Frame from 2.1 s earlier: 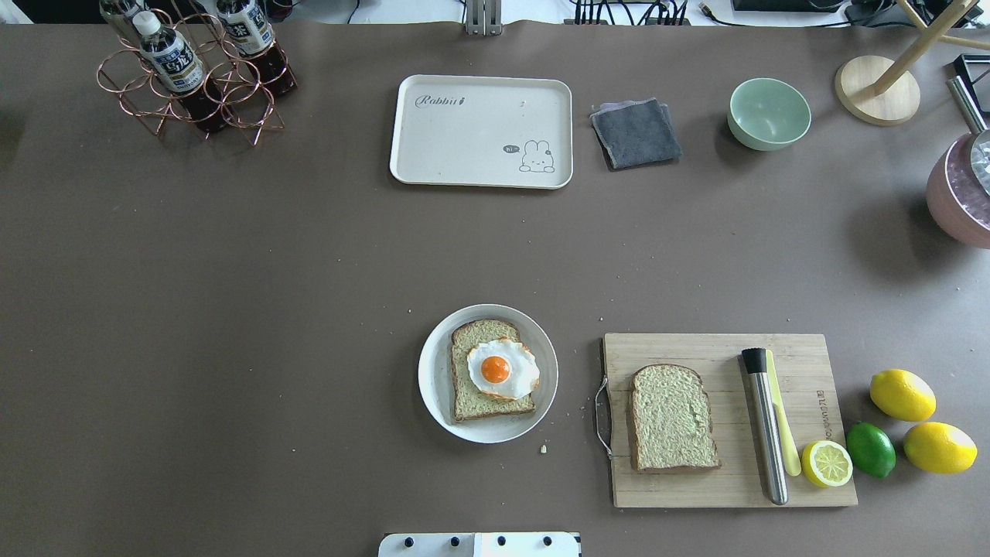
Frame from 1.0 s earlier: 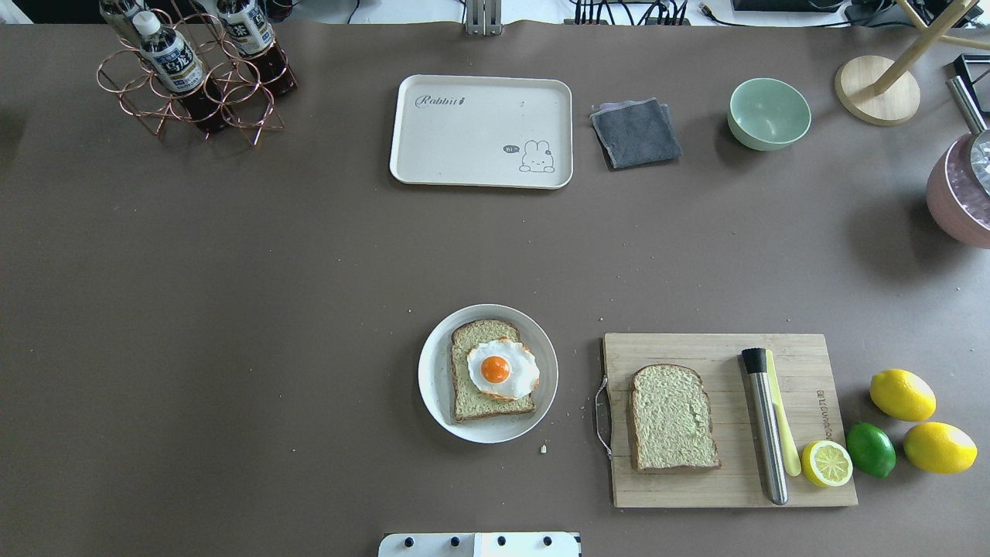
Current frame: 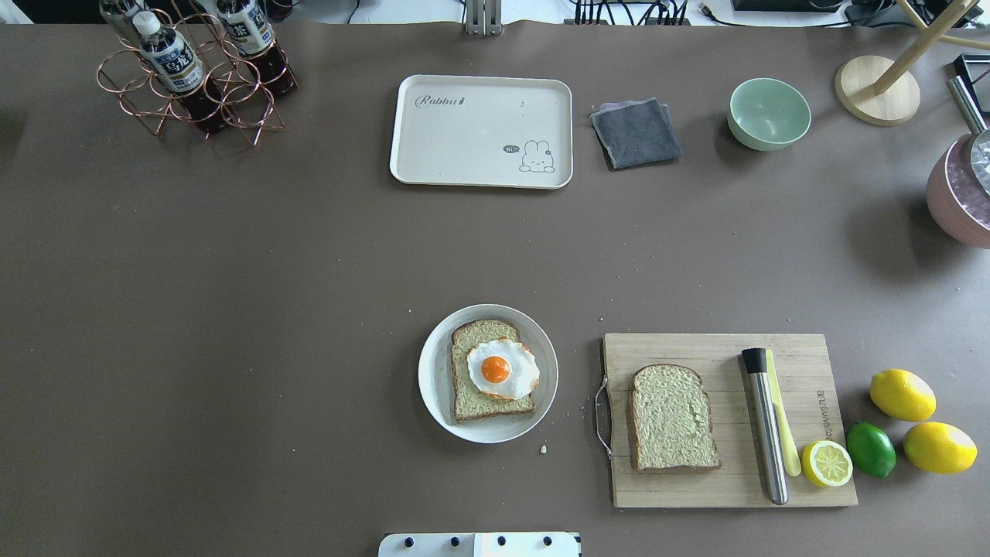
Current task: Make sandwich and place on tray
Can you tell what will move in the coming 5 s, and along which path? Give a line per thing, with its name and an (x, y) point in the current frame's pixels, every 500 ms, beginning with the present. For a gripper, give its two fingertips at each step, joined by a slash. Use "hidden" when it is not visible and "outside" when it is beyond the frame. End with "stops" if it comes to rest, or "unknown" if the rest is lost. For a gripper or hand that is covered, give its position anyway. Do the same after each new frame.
robot's right gripper: outside outside (878, 291)/(930, 297) (726, 353)/(778, 361) (677, 385)/(727, 389) (677, 396)/(725, 399) (679, 408)/(721, 410) (682, 412)/(718, 414) (694, 414)/(701, 414) stops

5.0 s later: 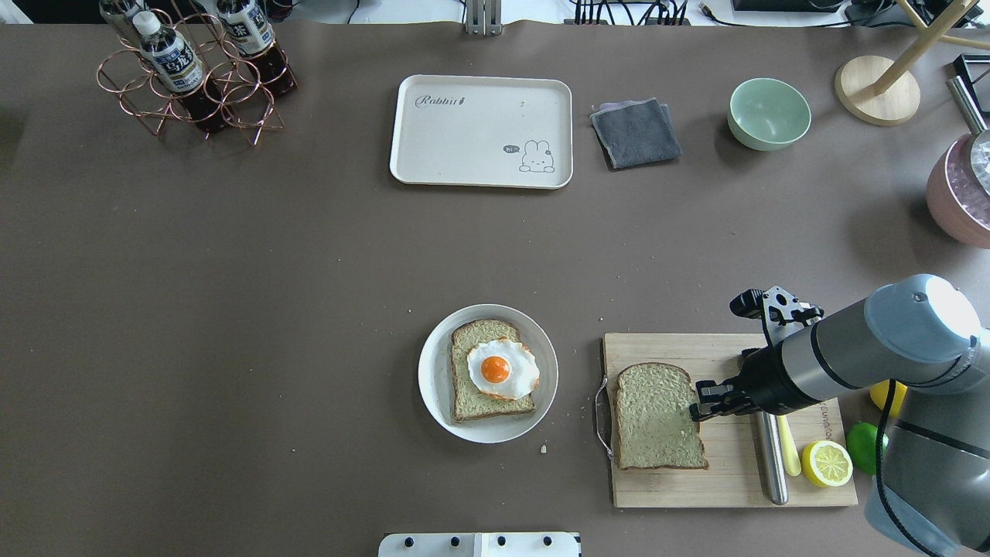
plain bread slice: (659, 416) (677, 404) (684, 392) (677, 387) (642, 372) (589, 351) (539, 348) (502, 360) (487, 368) stops
robot's right gripper: (693, 412)/(695, 412) (710, 390)/(711, 391) (715, 378)/(716, 378) (710, 375)/(711, 375) (676, 360)/(677, 360) (621, 338)/(622, 339) (568, 339)/(569, 339) (530, 348)/(531, 349) (519, 359)/(520, 359) stops

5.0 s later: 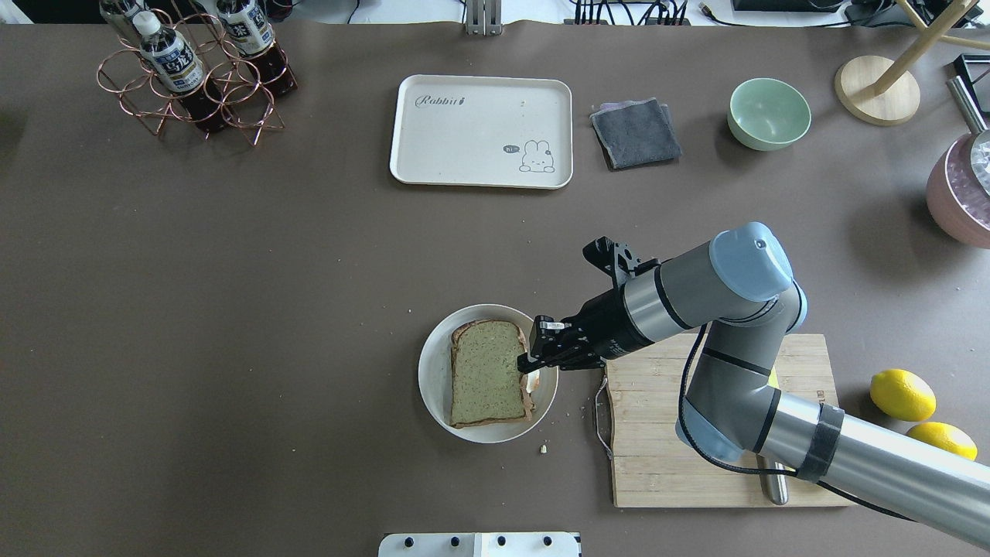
robot's left gripper: outside outside outside outside outside outside outside outside outside (101, 266)/(171, 261) (267, 302)/(328, 295)
robot's right gripper: (520, 365)/(520, 365) (521, 365)/(523, 366) (520, 357)/(533, 362) (545, 307)/(583, 326) (646, 262)/(684, 278) (756, 253)/(791, 257) (825, 231)/(863, 230) (874, 220)/(921, 212) (914, 210)/(968, 199) (976, 216)/outside outside

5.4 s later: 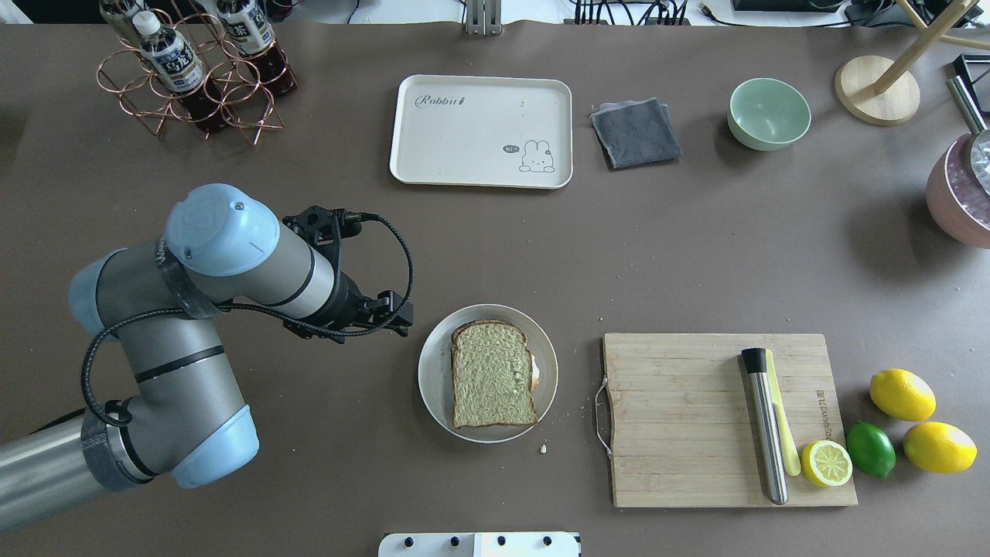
plain bread slice: (493, 374) (493, 374) (493, 374) (497, 377) (499, 373) (487, 336) (478, 257) (478, 191) (483, 156) (482, 134) (485, 124)
round white plate: (489, 373) (489, 373) (489, 373) (492, 376) (493, 372) (483, 334) (473, 255) (472, 191) (476, 156) (475, 134) (477, 124)
plain bread slice: (492, 371) (492, 371) (492, 371) (495, 374) (496, 370) (486, 333) (476, 255) (476, 191) (481, 156) (480, 134) (483, 125)
fried egg: (503, 370) (503, 370) (503, 370) (506, 373) (507, 369) (498, 333) (489, 255) (487, 191) (490, 155) (489, 135) hidden
robot's left gripper: (344, 337)/(402, 330) (383, 364)/(432, 359) (407, 377)/(436, 374) (428, 383)/(430, 383) (429, 380)/(430, 379) (416, 341)/(418, 341) (407, 263)/(408, 263) (408, 196)/(410, 196) (416, 162)/(417, 161) (416, 141)/(417, 141) (420, 130)/(422, 130)

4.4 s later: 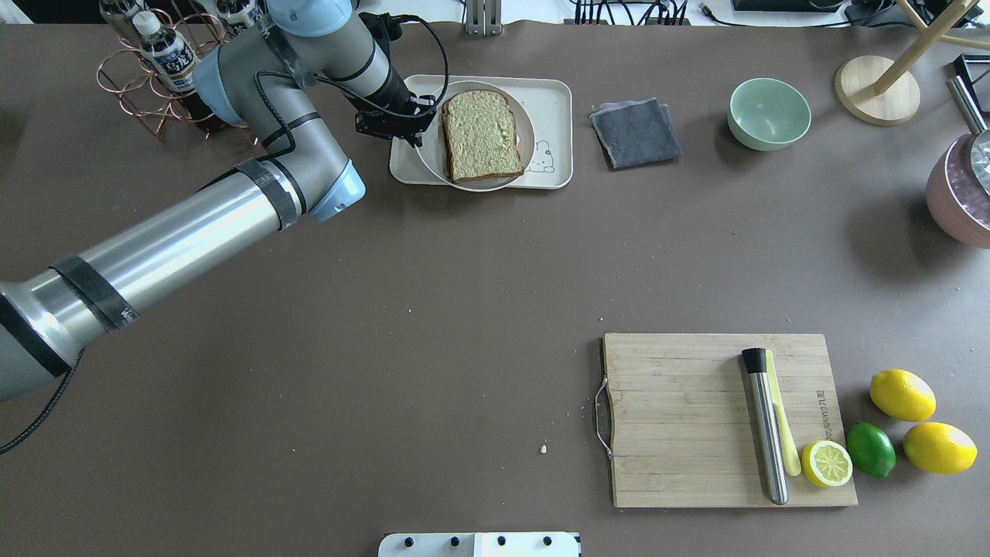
robot's left gripper: (416, 144)/(418, 143) (419, 132)/(420, 131) (422, 128)/(423, 128) (426, 133)/(427, 132) (423, 134)/(427, 133) (398, 119)/(423, 112) (307, 134)/(345, 126) (111, 171)/(172, 176) outside outside outside

